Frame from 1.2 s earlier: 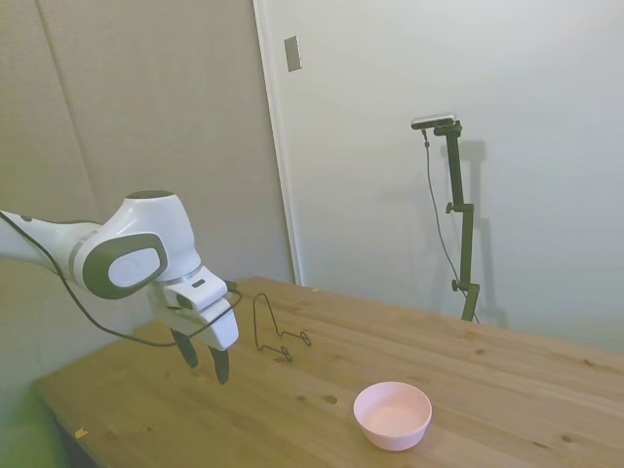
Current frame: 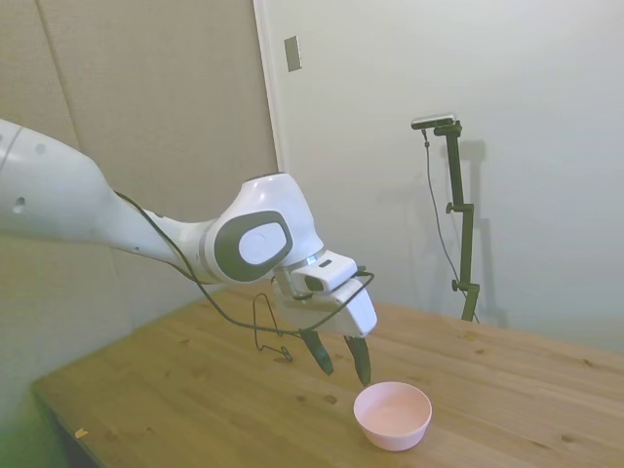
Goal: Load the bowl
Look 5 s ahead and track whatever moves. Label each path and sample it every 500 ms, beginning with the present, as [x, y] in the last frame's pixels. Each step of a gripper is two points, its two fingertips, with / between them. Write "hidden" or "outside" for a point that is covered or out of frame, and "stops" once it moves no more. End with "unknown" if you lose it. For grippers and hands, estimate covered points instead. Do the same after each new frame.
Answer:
pink bowl: [393, 415] [393, 415] [393, 416] [397, 418] [400, 422] [391, 379] [334, 315] [309, 306] [292, 308] [286, 312] [284, 316]
gripper: [363, 377]/[330, 368] [379, 411]/[347, 399] [389, 415]/[357, 402] [386, 417]/[367, 409] [380, 413]/[374, 410] [372, 376]/[372, 376] [329, 295]/[329, 295] [298, 291]/[298, 291] [275, 291]/[275, 291] [269, 294]/[269, 294] [270, 299]/[270, 299]

